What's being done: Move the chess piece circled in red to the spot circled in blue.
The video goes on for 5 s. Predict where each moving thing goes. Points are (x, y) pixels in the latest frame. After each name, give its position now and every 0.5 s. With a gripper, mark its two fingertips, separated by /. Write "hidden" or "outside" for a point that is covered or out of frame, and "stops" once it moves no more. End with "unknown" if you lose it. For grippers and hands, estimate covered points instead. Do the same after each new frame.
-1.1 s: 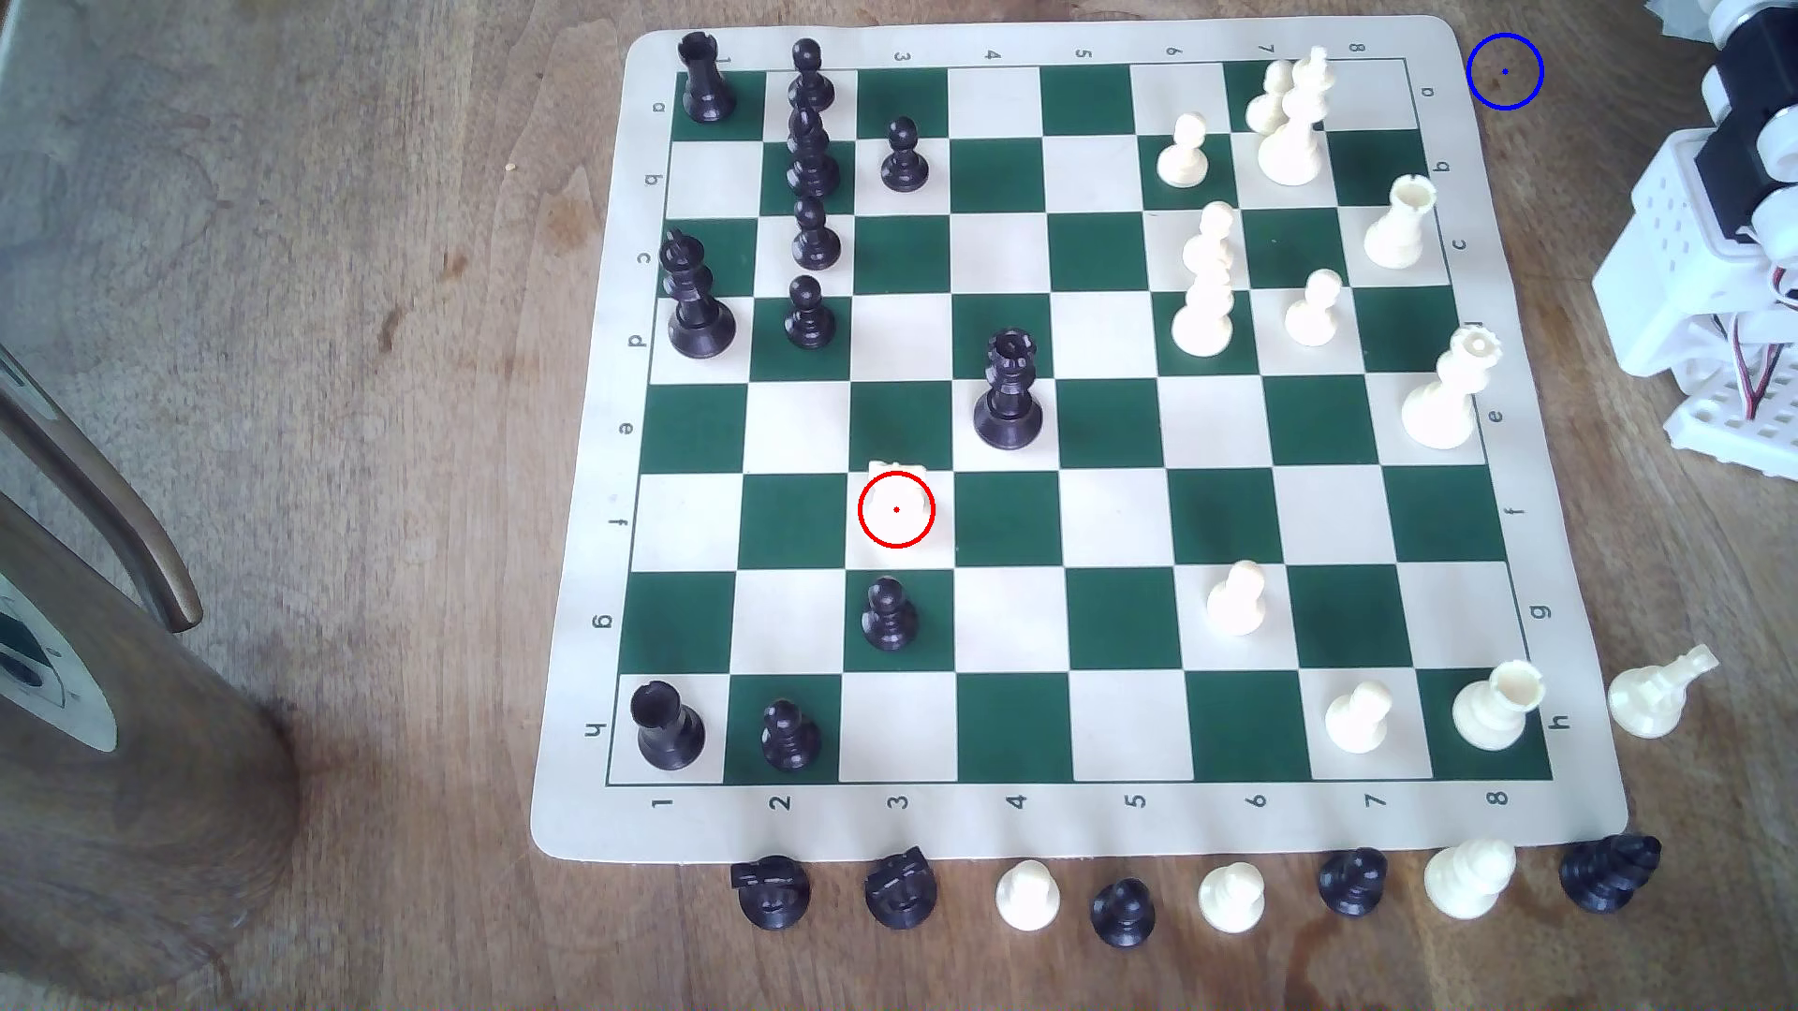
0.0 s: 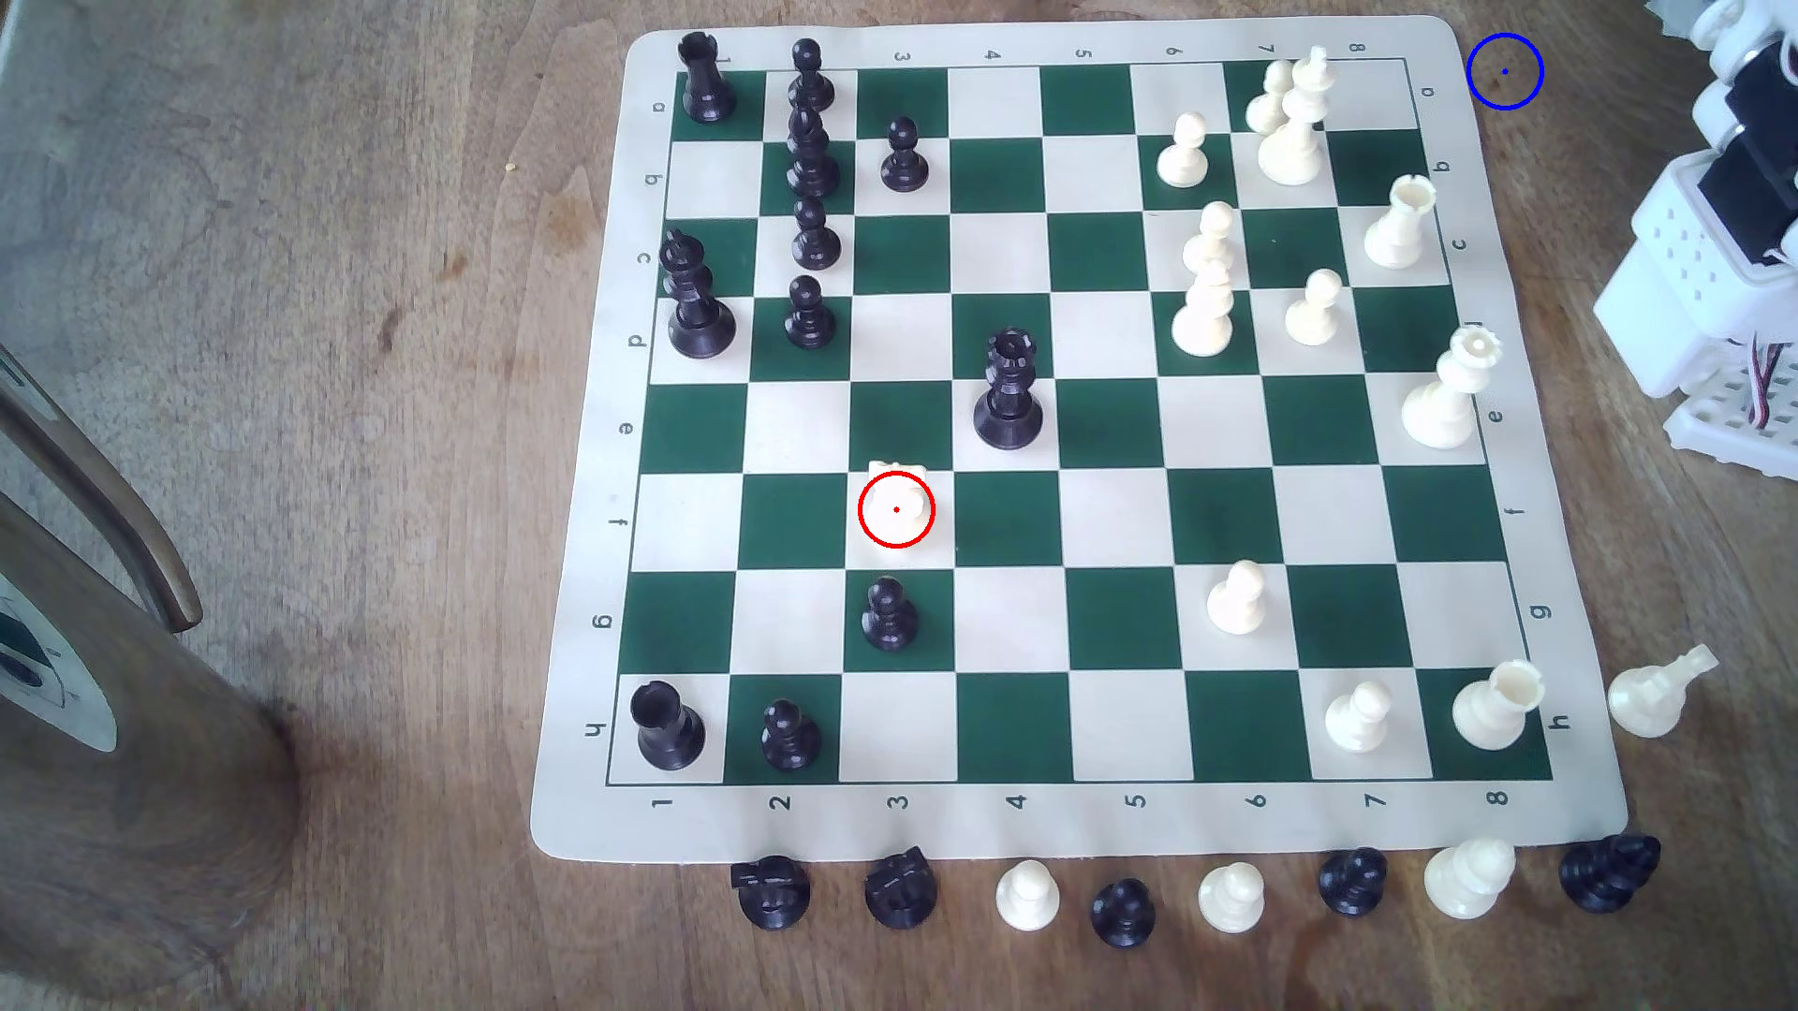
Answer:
white chess piece: (896, 500) (896, 500) (896, 500) (896, 500) (896, 500) (896, 500) (893, 487) (884, 454) (875, 420) hidden hidden
gripper: outside (1207, 156)/(1206, 156) (1009, 337)/(1008, 332) (916, 479)/(914, 436) (889, 477)/(889, 432) (885, 499)/(884, 454) (864, 507)/(865, 465) (877, 517)/(878, 481) (878, 518)/(878, 511) outside outside

